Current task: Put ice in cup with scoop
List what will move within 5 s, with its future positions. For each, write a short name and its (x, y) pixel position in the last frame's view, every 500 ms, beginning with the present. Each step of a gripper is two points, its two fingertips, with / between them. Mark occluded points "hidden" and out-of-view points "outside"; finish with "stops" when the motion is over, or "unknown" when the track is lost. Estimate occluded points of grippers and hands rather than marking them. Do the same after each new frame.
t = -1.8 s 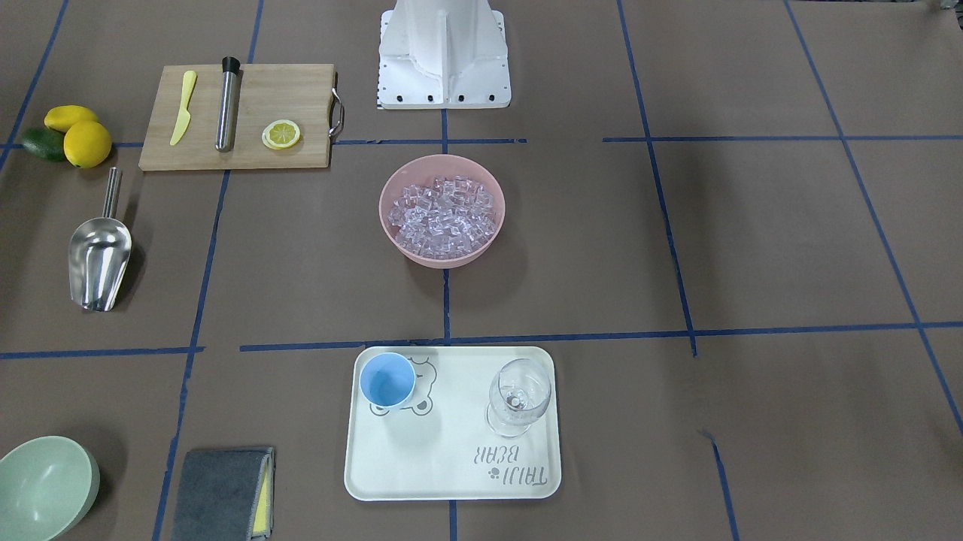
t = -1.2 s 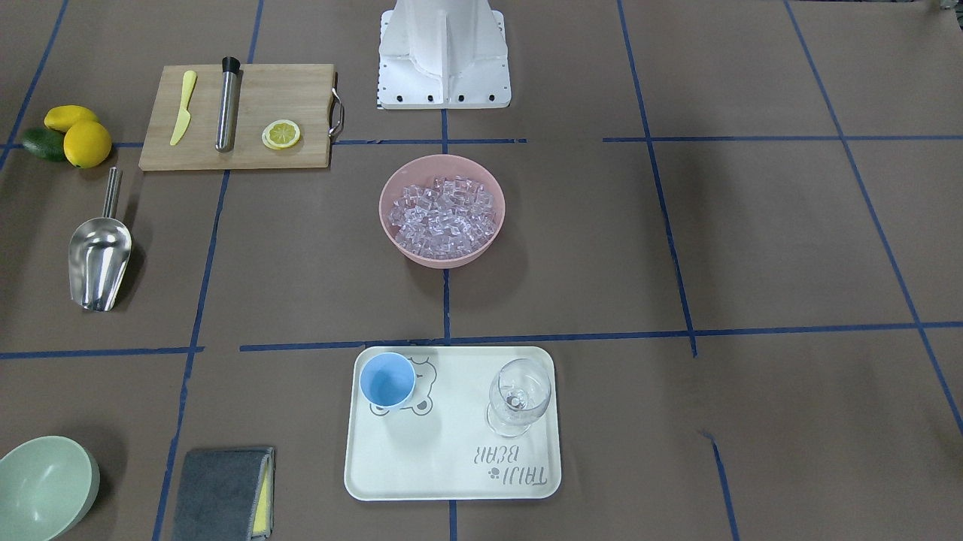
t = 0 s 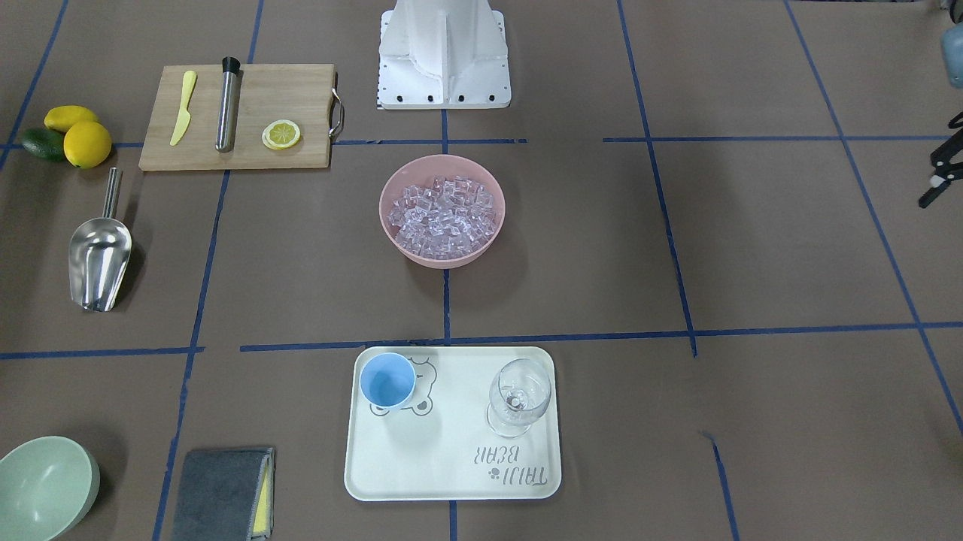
robot's left gripper: outside/(922, 207) (861, 258)/(809, 213) (817, 275)/(764, 232) (753, 271)/(708, 227) (726, 266)/(684, 220) (708, 266)/(669, 220) (705, 268)/(665, 222) (702, 268)/(662, 222) (699, 268)/(660, 221) (696, 265)/(655, 218) (688, 264)/(647, 216)
robot's right gripper: outside outside outside (40, 217)/outside (107, 212)/(51, 210) (125, 198)/(71, 195) (139, 198)/(87, 196) (142, 203)/(103, 202) (131, 203)/(118, 202) stops

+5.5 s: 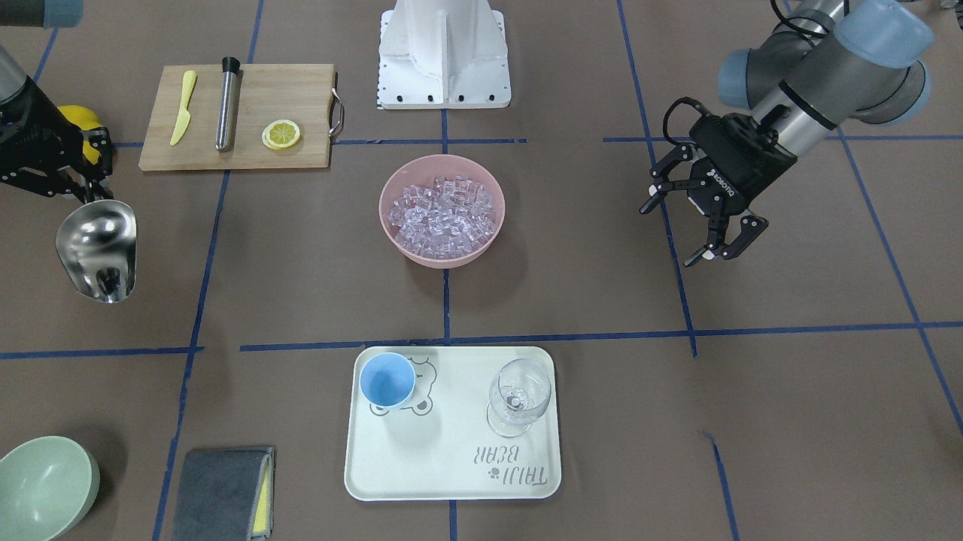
metal scoop: (96, 237) (107, 242) (117, 246) (138, 242) (190, 213) (237, 189) (276, 175) (297, 174) (310, 179) (323, 183) (332, 181)
robot's left gripper: (686, 263)/(646, 215) (684, 264)/(645, 216) (682, 262)/(643, 213) (665, 259)/(629, 210) (603, 246)/(578, 198) (559, 246)/(540, 201) (528, 238)/(518, 196) (519, 246)/(510, 203) stops
robot's right gripper: (112, 200)/(98, 205) (105, 202)/(90, 208) (114, 213)/(99, 220) (99, 222)/(86, 231) (144, 186)/(133, 197) (174, 164)/(166, 176) (216, 160)/(211, 171) (235, 157)/(231, 169) (256, 165)/(253, 176) (256, 166)/(253, 178) (271, 163)/(269, 175)

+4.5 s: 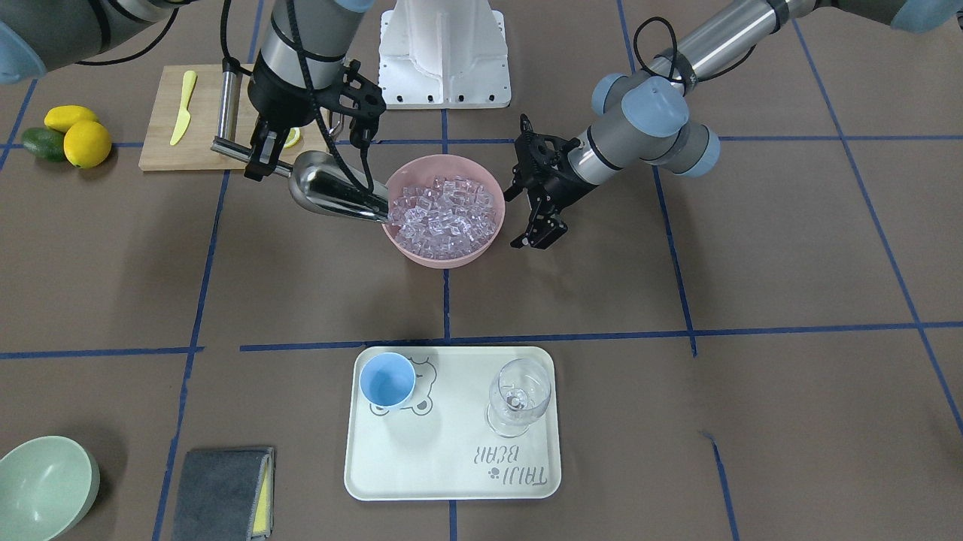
metal scoop: (323, 183) (332, 181) (341, 178) (349, 176) (355, 177) (362, 177) (368, 178) (375, 179) (382, 180) (388, 181) (396, 185)
robot's right gripper: (257, 166)/(254, 178) (271, 163)/(270, 174) (276, 154)/(275, 166) (291, 157)/(291, 169) (295, 159)/(295, 170) (304, 159)/(305, 171) (311, 161)/(312, 172) (317, 159)/(318, 171) (323, 159)/(324, 170) (329, 163)/(330, 174) (337, 164)/(338, 175)

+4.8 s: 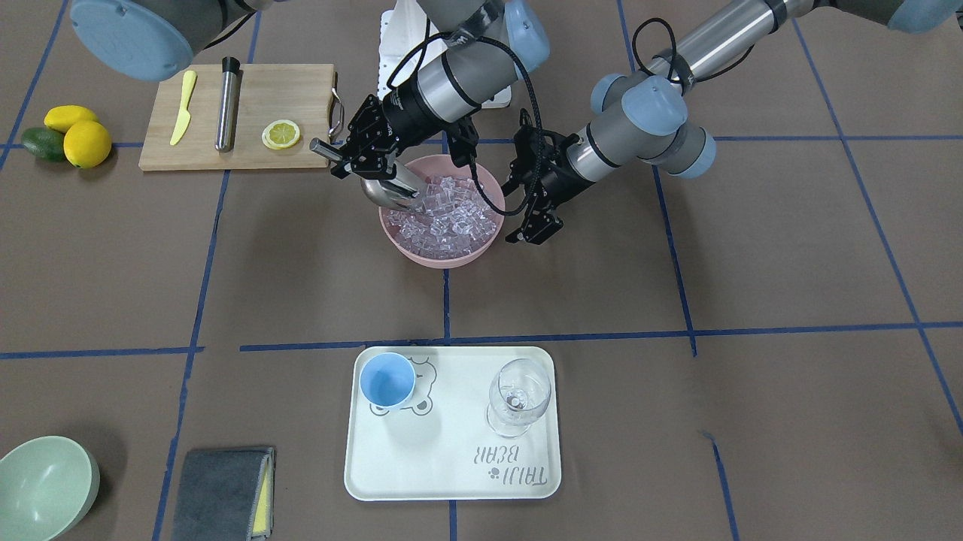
metal scoop: (391, 182) (402, 190) (412, 199) (406, 204) (402, 210) (400, 218) (404, 221) (406, 223) (402, 218) (398, 213) (373, 215)
robot's left gripper: (508, 239)/(500, 197) (509, 240)/(501, 197) (509, 240)/(501, 197) (509, 239)/(501, 197) (509, 239)/(500, 196) (508, 238)/(500, 195) (507, 237)/(499, 194) (507, 237)/(499, 194) (508, 238)/(500, 195) (516, 237)/(507, 194) (560, 243)/(543, 199)
robot's right gripper: (333, 164)/(334, 175) (346, 169)/(347, 180) (360, 187)/(362, 197) (362, 204)/(363, 214) (345, 216)/(346, 226) (346, 229)/(346, 238) (349, 238)/(348, 248) (349, 237)/(349, 247) (352, 230)/(351, 240) (348, 225)/(347, 236) (314, 219)/(311, 230)

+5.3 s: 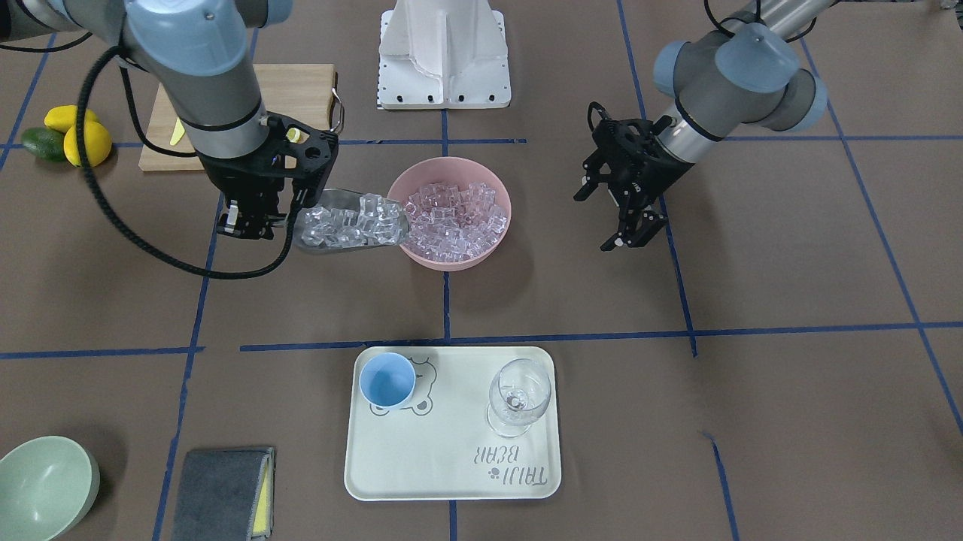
metal scoop: (336, 222) (293, 244) (295, 281) (320, 314) (337, 313) (345, 316) (337, 327) (330, 337) (324, 344) stops
robot's left gripper: (603, 248)/(579, 202) (680, 260)/(644, 213) (737, 270)/(689, 227) (802, 286)/(746, 248) (817, 290)/(761, 253) (823, 288)/(767, 253) (827, 287)/(771, 252) stops
robot's right gripper: (273, 223)/(268, 235) (231, 227)/(221, 240) (248, 245)/(236, 256) (284, 264)/(272, 274) (303, 257)/(292, 267) (296, 263)/(285, 272) (298, 275)/(286, 284) (281, 278)/(270, 288) (274, 284)/(262, 293) (270, 285)/(259, 295) (264, 283)/(252, 293)

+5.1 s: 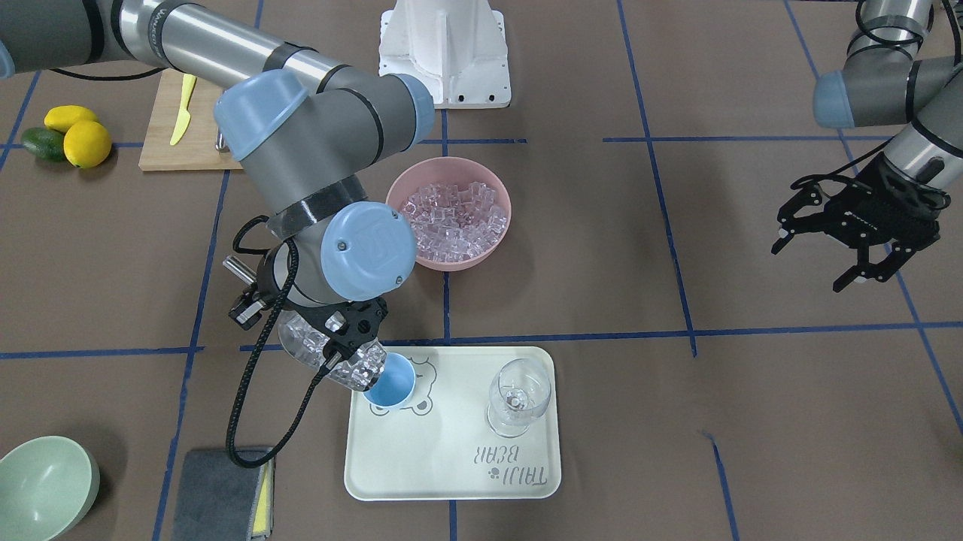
metal scoop: (319, 340) (316, 338) (313, 335) (308, 334) (295, 329) (280, 323) (264, 317) (256, 313) (252, 309) (198, 311) (130, 314)
robot's left gripper: (833, 287)/(776, 253) (833, 287)/(776, 253) (834, 287)/(777, 253) (834, 288)/(777, 253) (837, 284)/(781, 250) (835, 280)/(780, 246) (836, 280)/(781, 245) (835, 278)/(780, 244) (844, 279)/(788, 245) (853, 280)/(796, 246) (858, 278)/(800, 243)
robot's right gripper: (263, 283)/(252, 293) (252, 282)/(241, 293) (248, 278)/(237, 290) (242, 280)/(231, 292) (231, 283)/(221, 296) (201, 279)/(192, 292) (180, 267)/(172, 282) (178, 265)/(169, 281) (175, 262)/(166, 277) (137, 271)/(126, 285) (67, 271)/(51, 284)

